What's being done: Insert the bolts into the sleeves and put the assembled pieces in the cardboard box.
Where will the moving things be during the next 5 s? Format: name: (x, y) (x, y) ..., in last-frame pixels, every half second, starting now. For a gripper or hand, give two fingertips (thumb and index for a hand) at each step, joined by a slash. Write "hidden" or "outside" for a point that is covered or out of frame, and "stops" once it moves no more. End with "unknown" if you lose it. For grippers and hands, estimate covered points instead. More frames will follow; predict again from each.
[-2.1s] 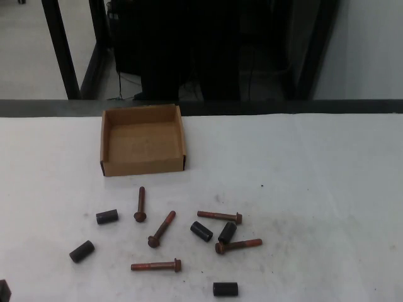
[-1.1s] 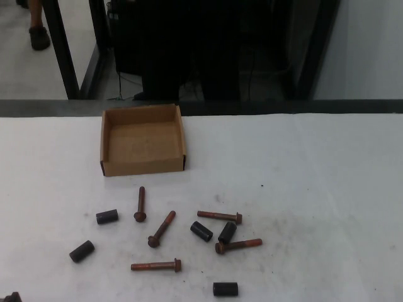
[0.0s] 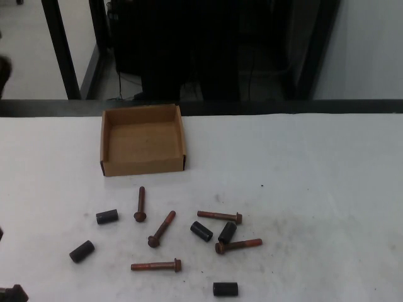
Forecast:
black cylindrical sleeve: (82, 251) (82, 251) (82, 251) (82, 251) (82, 251) (82, 251) (82, 251) (82, 253) (93, 259) (100, 258) hidden
robot's left gripper: outside (2, 225)/(3, 225) (1, 220)/(2, 220) (42, 211)/(42, 211) (65, 214)/(85, 229) (66, 226)/(88, 246) (73, 244)/(91, 262) (79, 250)/(88, 258) (95, 262)/(105, 267) (100, 271)/(110, 275) (94, 225)/(104, 232)
robot's right gripper: outside outside (362, 174)/(362, 174) (324, 196)/(324, 196) (324, 197)/(324, 197) (317, 207)/(317, 207) (303, 194)/(303, 194) (287, 205)/(287, 205) (303, 248)/(303, 248) (293, 280)/(293, 280) (255, 261)/(255, 261)

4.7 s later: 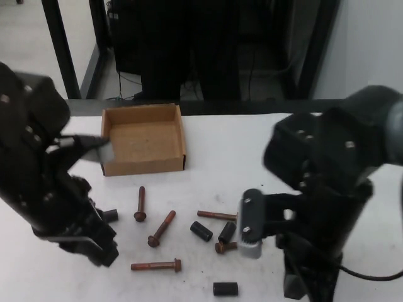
black cylindrical sleeve: (101, 255) hidden hidden hidden hidden (104, 220) (98, 227) (124, 247) (181, 301) (197, 286) (204, 288)
rusty flange bolt: (238, 245) (238, 245) (238, 245) (237, 244) (237, 243) (229, 217) (210, 156) (236, 127) (211, 217) (203, 224) (203, 236)
black cylindrical sleeve: (227, 233) (227, 233) (227, 233) (224, 231) (220, 229) (218, 227) (218, 226) (219, 225) hidden hidden hidden
robot's left gripper: (102, 257)/(112, 262) (93, 220)/(103, 227) (94, 220)/(104, 227) (99, 220)/(109, 227) (99, 220)/(109, 227) (101, 220)/(111, 227) (97, 216)/(108, 226) (127, 247)/(136, 259) outside (194, 279)/(205, 295) (209, 286)/outside
robot's right gripper: (291, 296)/(291, 296) (235, 229)/(235, 226) (234, 246)/(236, 223) (237, 246)/(239, 225) (235, 255)/(237, 235) (223, 253)/(225, 246) (191, 163)/(195, 157) (233, 122)/(239, 117) (204, 209)/(209, 203) (197, 222)/(202, 215) (197, 231)/(202, 224)

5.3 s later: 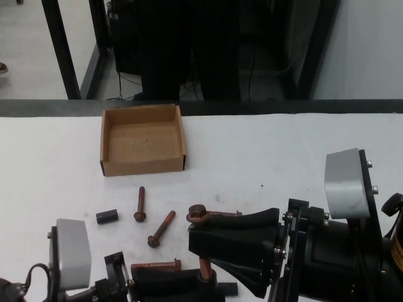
black cylindrical sleeve: (208, 289) hidden (176, 217) (161, 163) (147, 119) (136, 120) (131, 137) (136, 141) (140, 144) stops
rusty flange bolt: (202, 244) (202, 253) (177, 223) (161, 170) (146, 126) (135, 125) (130, 141) (134, 144) (137, 147) stops
human hand: outside outside outside outside outside outside outside outside (0, 227)/(6, 238) (0, 234)/(4, 247) (85, 239)/(130, 264)
robot's left gripper: (210, 282)/(219, 298) (210, 266)/(218, 279) (175, 208)/(184, 212) (156, 136)/(168, 135) (147, 121)/(160, 120) (131, 109)/(142, 110) (125, 132)/(147, 131) (136, 89)/(155, 85) (154, 88)/(171, 94) (138, 156)/(149, 171) (129, 261)/(137, 276)
robot's right gripper: (195, 235)/(200, 229) (193, 252)/(197, 244) (228, 297)/(242, 263) outside outside outside (254, 295)/(266, 268) (247, 300)/(254, 274) (237, 288)/(243, 260) outside/(234, 292) outside/(225, 274)

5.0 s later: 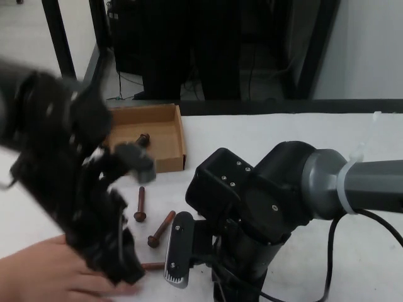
black cylindrical sleeve: (225, 289) (225, 289) hidden hidden (234, 282) (241, 276) (238, 265) (234, 255) (231, 252) (230, 253) (235, 247)
rusty flange bolt: (157, 266) hidden hidden hidden (91, 262) (91, 262) (92, 261) (92, 260) (94, 261) (96, 263) (98, 266)
human hand: (85, 239)/(130, 264) (28, 245)/(50, 258) outside outside outside outside outside outside outside outside outside
robot's left gripper: (129, 261)/(137, 276) (134, 269)/(140, 283) (120, 259)/(128, 273) (98, 240)/(113, 267) (103, 237)/(115, 264) (88, 233)/(99, 256) (90, 247)/(102, 273) (92, 250)/(103, 275) (96, 250)/(106, 276) (104, 256)/(107, 262) (113, 261)/(117, 265)
robot's right gripper: outside/(225, 274) (220, 289)/(221, 257) (220, 287)/(221, 257) (223, 284)/(224, 269) outside/(242, 291) (238, 294)/(241, 279) (229, 259)/(234, 243) (228, 258)/(233, 243) (228, 258)/(233, 243) (223, 264)/(228, 248) (229, 251)/(234, 234)

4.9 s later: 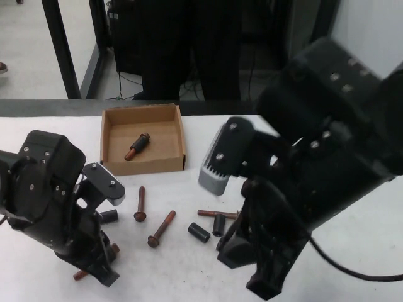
black cylindrical sleeve: (232, 250) (250, 237) (256, 266) (234, 299) hidden hidden hidden (176, 301) (178, 301) (182, 300) (186, 300)
rusty flange bolt: (97, 262) (100, 282) (97, 261) (114, 262) (135, 265) (149, 261) (163, 261) (174, 269) stops
robot's left gripper: (109, 257)/(113, 262) (107, 276)/(112, 279) (93, 241)/(98, 242) (112, 248)/(116, 249) (136, 256)/(140, 258) (153, 245)/(157, 248) (162, 243)/(166, 246) (175, 253)/(179, 257) (175, 252)/(179, 256) (174, 252)/(179, 255) (173, 249)/(177, 252)
robot's right gripper: (227, 259)/(232, 242) (242, 243)/(250, 228) (257, 273)/(267, 259) outside outside outside outside outside outside outside/(179, 301) outside/(186, 301)

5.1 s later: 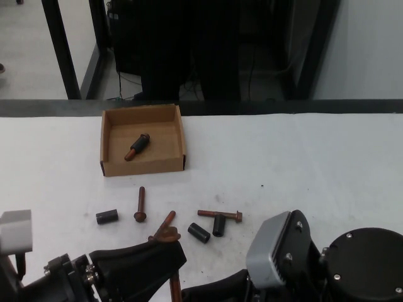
black cylindrical sleeve: (186, 299) (186, 297) (186, 294) (185, 292) (182, 291) (179, 291) (178, 289) hidden (183, 271) (190, 252) (200, 177)
rusty flange bolt: (173, 267) (170, 260) (168, 253) (166, 248) (164, 244) (163, 240) (165, 244) (178, 274) (183, 275) (191, 258) (202, 183)
robot's left gripper: (173, 250)/(178, 254) (170, 242)/(175, 245) (165, 233)/(170, 235) (163, 228)/(167, 230) (162, 225)/(166, 227) (161, 223)/(165, 225) (165, 230)/(169, 232) (174, 248)/(189, 262) (160, 246)/(178, 261) (114, 196)/(115, 197) (103, 226)/(104, 226)
robot's right gripper: outside/(187, 298) outside/(190, 293) outside/(188, 287) (176, 299)/(187, 284) outside/(184, 287) (170, 294)/(181, 279) (169, 291)/(180, 276) (168, 287)/(179, 272) (174, 277)/(185, 263) (180, 249)/(193, 238) (191, 174)/(203, 169)

